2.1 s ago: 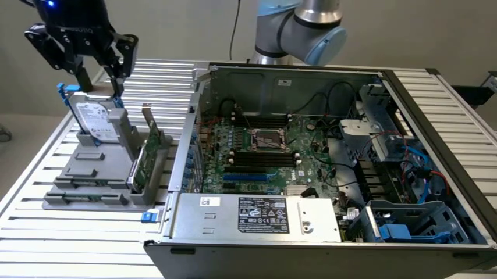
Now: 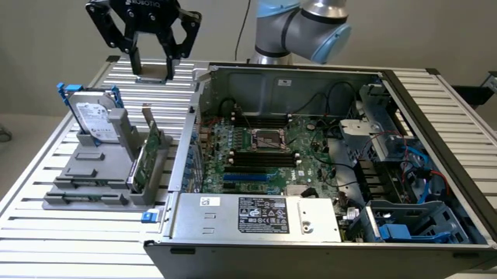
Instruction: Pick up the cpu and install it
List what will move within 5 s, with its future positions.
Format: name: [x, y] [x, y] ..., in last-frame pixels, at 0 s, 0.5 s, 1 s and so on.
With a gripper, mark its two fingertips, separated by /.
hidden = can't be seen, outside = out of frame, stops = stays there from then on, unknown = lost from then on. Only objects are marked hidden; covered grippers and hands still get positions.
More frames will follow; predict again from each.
square silver CPU: [153, 74] [168, 73] [183, 73] [198, 73] [213, 73] [225, 72] [235, 69] [244, 68] [253, 67] [261, 67] [268, 67]
gripper: [171, 78]/[142, 74] [186, 77]/[157, 73] [200, 77]/[171, 74] [215, 77]/[186, 74] [229, 78]/[201, 74] [242, 76]/[214, 72] [250, 73]/[223, 69] [258, 71]/[232, 68] [266, 71]/[240, 67] [274, 70]/[249, 67] [281, 70]/[256, 67]

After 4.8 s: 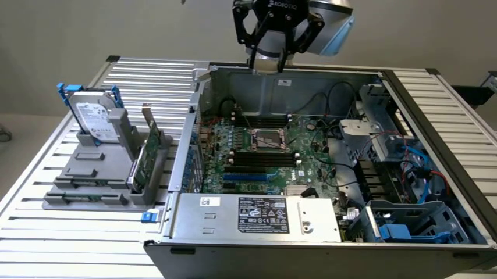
square silver CPU: [266, 67] [272, 68] [275, 71] [277, 74] [278, 76] [278, 77] [277, 80] [278, 82] stops
gripper: [278, 70]/[253, 67] [284, 72]/[260, 68] [287, 75]/[263, 71] [288, 77]/[265, 74] [289, 79]/[266, 76] [288, 81]/[266, 78] [288, 83]/[266, 81] [288, 86]/[267, 83] stops

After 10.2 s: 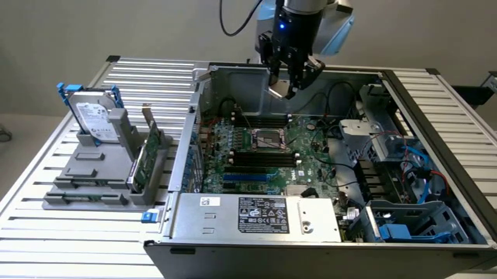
square silver CPU: [280, 89] [281, 89] [281, 90] [282, 92] [282, 93] [283, 96] [283, 98] [283, 99] [283, 101] [282, 102] [279, 104]
gripper: [289, 97]/[274, 85] [289, 98]/[275, 86] [289, 99]/[276, 86] [289, 100]/[278, 87] [289, 102]/[279, 88] [289, 104]/[280, 90] [288, 106]/[281, 92] [287, 108]/[282, 93] [285, 109]/[281, 94] [284, 110]/[281, 95] [280, 111]/[278, 97]

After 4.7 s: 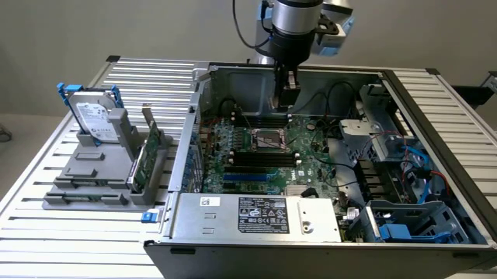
square silver CPU: [280, 102] [278, 105] [276, 108] [273, 111] [271, 115] [270, 119] [269, 122] [269, 126] [269, 129] [269, 132] [269, 135]
gripper: [282, 110]/[279, 96] [279, 112]/[277, 98] [278, 116]/[276, 101] [274, 119]/[273, 104] [270, 122]/[269, 108] [268, 125]/[268, 111] [268, 128]/[268, 114] [268, 131]/[268, 116] [269, 134]/[269, 119] [269, 137]/[269, 123] [269, 141]/[269, 126]

